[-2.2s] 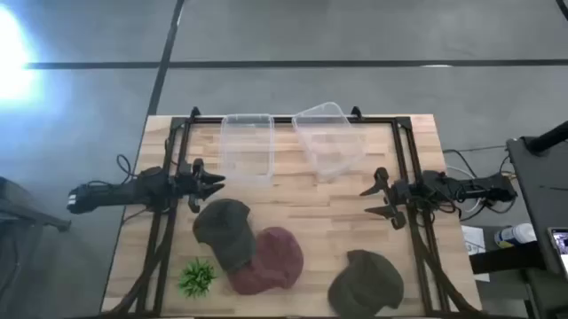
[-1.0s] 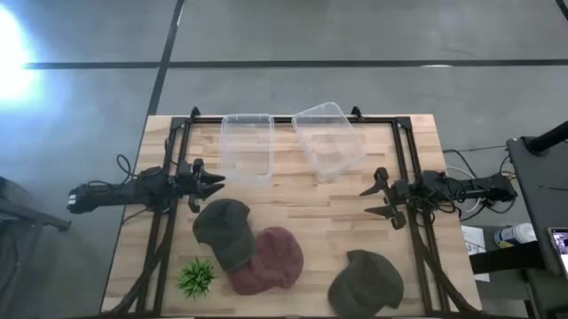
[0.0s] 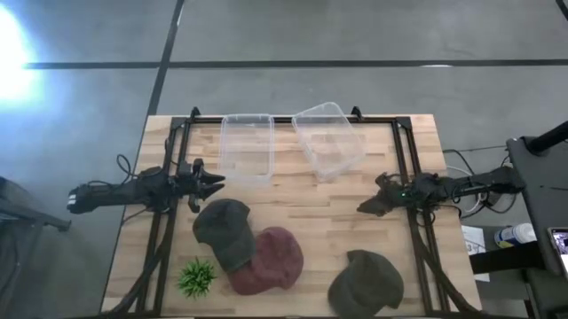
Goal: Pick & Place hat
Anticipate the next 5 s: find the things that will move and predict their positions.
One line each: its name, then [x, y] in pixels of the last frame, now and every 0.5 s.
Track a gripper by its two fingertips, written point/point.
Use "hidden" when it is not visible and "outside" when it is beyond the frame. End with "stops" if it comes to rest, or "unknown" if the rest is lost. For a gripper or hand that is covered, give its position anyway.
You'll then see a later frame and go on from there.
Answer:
dark olive cap: [366, 284] [366, 284] [366, 284] [362, 273] [353, 246] [344, 220] [340, 216] [336, 220] [327, 188] [317, 148] [310, 121]
robot's left gripper: [224, 178]/[223, 184] [218, 172]/[215, 173] [217, 172]/[213, 171] [247, 214]/[244, 218] [278, 235]/[278, 240] [299, 220]/[303, 223] [305, 219]/[311, 221] [311, 216]/[316, 217] [317, 213]/[318, 214] [302, 182]/[302, 182] [296, 129]/[296, 129]
robot's right gripper: [359, 207]/[357, 211] [355, 230]/[363, 231] [366, 270]/[377, 268] [355, 296]/[365, 293] [331, 248]/[339, 249] [333, 211]/[339, 215] [329, 212]/[335, 216] [323, 218]/[330, 221] [319, 228]/[325, 229] [345, 241]/[345, 238] [349, 216]/[353, 215]

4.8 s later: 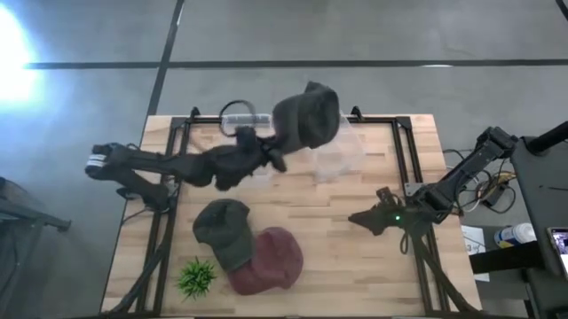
dark olive cap: [307, 117] [313, 127] [319, 138] [326, 148] stops
dark grey cap: [225, 233] [226, 233] [226, 234] [226, 234] [241, 243] [268, 229] [291, 216] [288, 231] [289, 235] [297, 224] [323, 170]
maroon cap: [267, 262] [267, 262] [267, 262] [267, 262] [281, 269] [301, 262] [319, 251] [324, 240] [328, 236] stops
robot's left gripper: [283, 131]/[283, 131] [315, 125]/[317, 126] [303, 160]/[308, 167] [235, 223]/[238, 231] [231, 244]/[233, 252] [281, 218]/[285, 223] [277, 207]/[281, 213] [277, 229]/[280, 235] [284, 235]/[287, 242] [295, 228]/[298, 235] [286, 201]/[289, 209]
robot's right gripper: [349, 219]/[352, 216] [349, 215]/[353, 214] [348, 219]/[352, 217] [336, 237]/[342, 234] [314, 242]/[319, 240] [305, 249]/[312, 248] [299, 252]/[306, 252] [293, 239]/[301, 241] [294, 238]/[300, 238] [306, 235]/[306, 235] [340, 185]/[340, 185]

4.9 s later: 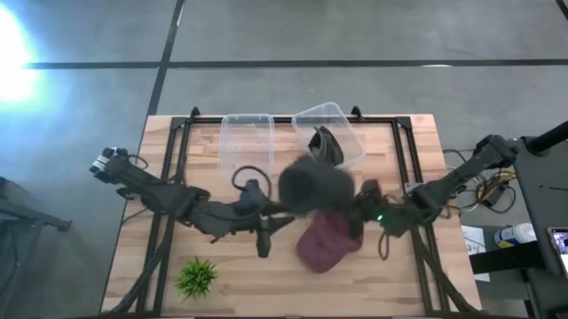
dark grey cap: [316, 185] [351, 112] [329, 132] stops
maroon cap: [330, 236] [330, 236] [330, 236] [330, 236] [326, 233] [321, 231] [320, 218] [321, 212] [318, 215] [313, 221] [293, 208]
robot's left gripper: [290, 206]/[292, 214] [284, 195]/[288, 202] [284, 209]/[288, 215] [283, 219]/[286, 223] [283, 251]/[286, 253] [289, 268]/[293, 271] [291, 244]/[295, 246] [278, 230]/[282, 229] [282, 228]/[286, 227] [292, 224]/[295, 224] [290, 223]/[290, 223]
robot's right gripper: [333, 201]/[333, 201] [359, 135]/[359, 135] [338, 146]/[338, 146] [322, 150]/[330, 143] [345, 231]/[353, 220] [327, 268]/[333, 257] [300, 267]/[304, 255] [320, 229]/[329, 222] [312, 234]/[320, 228] [298, 237]/[306, 232] [307, 242]/[314, 233]

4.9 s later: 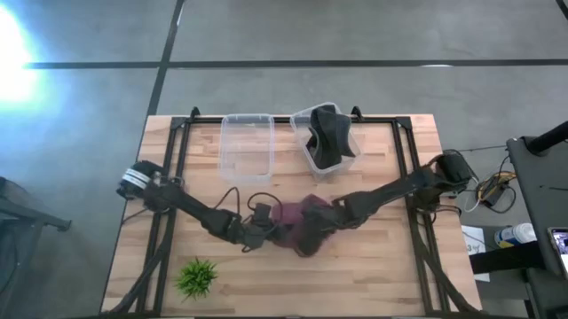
maroon cap: [301, 222] [260, 152] [241, 141] [248, 150] [252, 152] stops
robot's left gripper: [294, 226]/[295, 226] [261, 178]/[261, 178] [229, 143]/[229, 143] [249, 142]/[250, 142] [243, 139]/[247, 142] [223, 162]/[222, 168] [228, 190]/[225, 195] [220, 188]/[218, 192] [224, 178]/[225, 182] [224, 180]/[224, 185] [225, 181]/[225, 187]
robot's right gripper: [299, 241]/[306, 233] [320, 220]/[327, 210] [325, 214]/[333, 205] [325, 215]/[334, 206] [324, 217]/[331, 206] [330, 203]/[333, 188] [332, 209]/[331, 197] [349, 197]/[349, 188] [350, 202]/[351, 193] stops

